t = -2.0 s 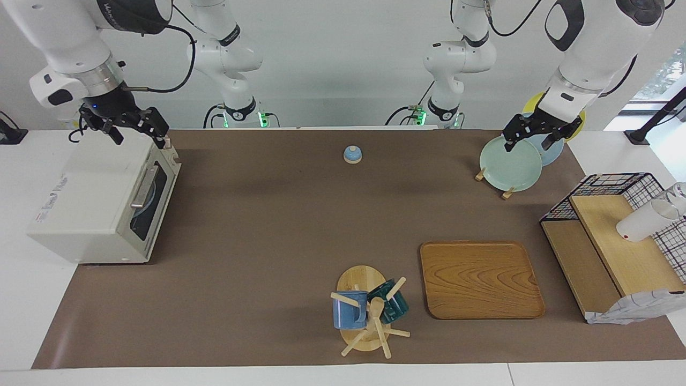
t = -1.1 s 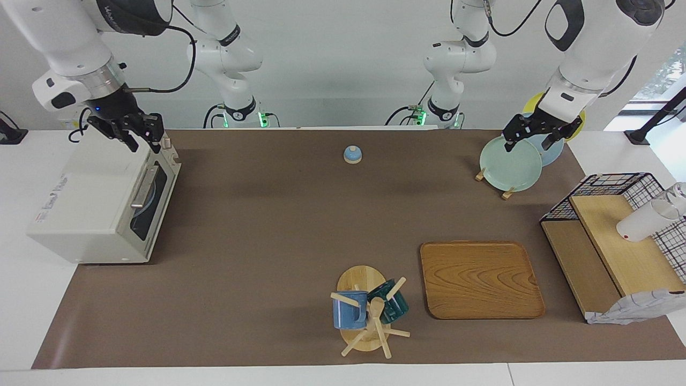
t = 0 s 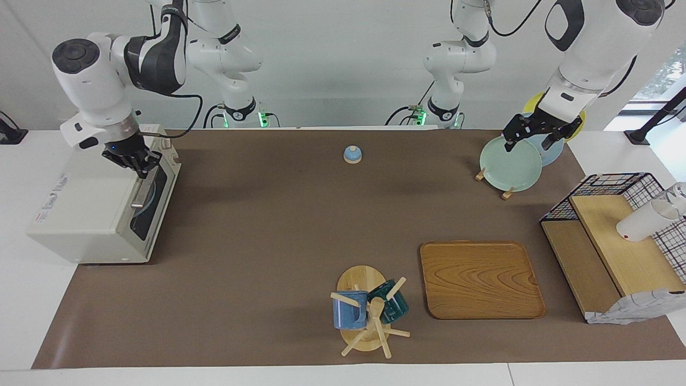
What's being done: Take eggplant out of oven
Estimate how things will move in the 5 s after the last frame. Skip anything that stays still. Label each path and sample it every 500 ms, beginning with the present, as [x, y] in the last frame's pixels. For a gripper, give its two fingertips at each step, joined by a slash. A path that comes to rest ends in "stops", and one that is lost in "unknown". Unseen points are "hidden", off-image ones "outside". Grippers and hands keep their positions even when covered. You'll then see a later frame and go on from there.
toaster oven door: [150, 204] [153, 205] [170, 208] [182, 214] [185, 217] stops
light blue plate: hidden hidden [141, 196] [143, 197] [145, 198] [145, 198] [149, 198] [150, 199] [152, 199] [156, 200] [187, 200]
dark purple eggplant: hidden hidden [137, 197] [145, 197] [151, 198] [151, 198] [153, 198] [154, 199] [154, 199] [158, 200] [190, 197]
robot's right gripper: [146, 180]/[146, 180] [156, 186]/[156, 186] [195, 203]/[196, 203] [212, 220]/[212, 220] [212, 222]/[213, 222] [213, 221]/[213, 221] [215, 221]/[216, 221] [203, 208]/[214, 208] [177, 199]/[201, 201] [182, 204]/[189, 204] [225, 193]/[226, 193]

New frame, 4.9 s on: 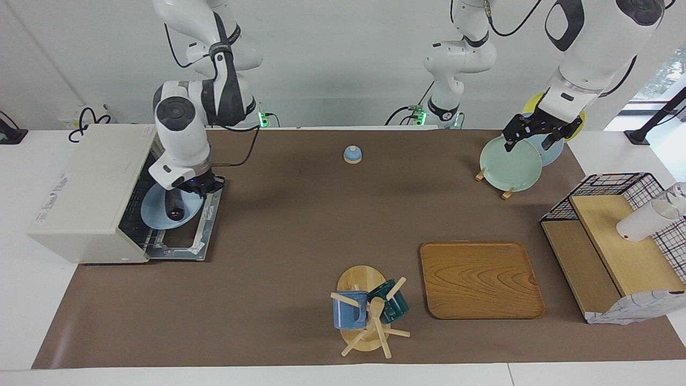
toaster oven door: [187, 218] [187, 218] [187, 218] [187, 218] [187, 218] [187, 218] [187, 218] [185, 216] [166, 208] [154, 205] [150, 204]
light blue plate: [171, 204] [231, 191] [299, 193] [330, 210] stops
dark purple eggplant: [174, 200] [235, 186] [297, 190] [329, 210] stops
robot's left gripper: [510, 149]/[545, 146] [510, 149]/[545, 146] [510, 149]/[545, 146] [510, 149]/[545, 146] [510, 149]/[545, 146] [498, 149]/[534, 147] [425, 154]/[458, 149] [357, 180]/[383, 171] [336, 203]/[360, 193] [323, 218]/[347, 209] [322, 214]/[341, 207]
robot's right gripper: [204, 196]/[205, 196] [290, 186]/[291, 186] [360, 202]/[361, 202] [356, 210]/[365, 212] [293, 208]/[302, 210] [243, 213]/[243, 213] [225, 216]/[225, 216] [216, 215]/[216, 215] [179, 195]/[179, 195] [143, 182]/[147, 181] [126, 138]/[157, 137]

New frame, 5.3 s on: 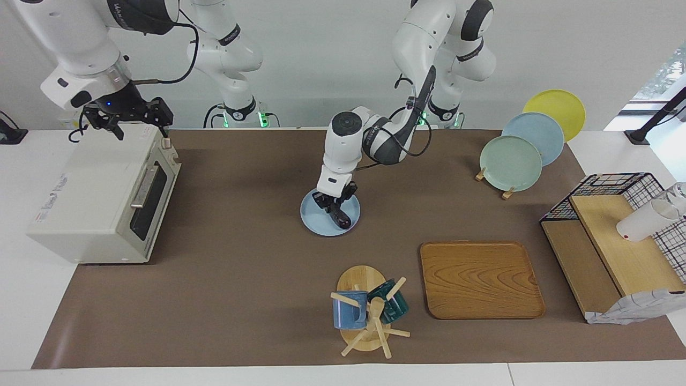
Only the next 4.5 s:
dark purple eggplant: [334, 209] [347, 214] [400, 225] [487, 266] [482, 273] stops
robot's left gripper: [326, 213]/[336, 210] [342, 216]/[350, 213] [423, 234]/[432, 231] [479, 266]/[488, 264] [480, 273]/[492, 272] [488, 263]/[518, 259] [507, 190]/[541, 187] [503, 148]/[537, 145] [506, 143]/[540, 140] [507, 142]/[542, 138]

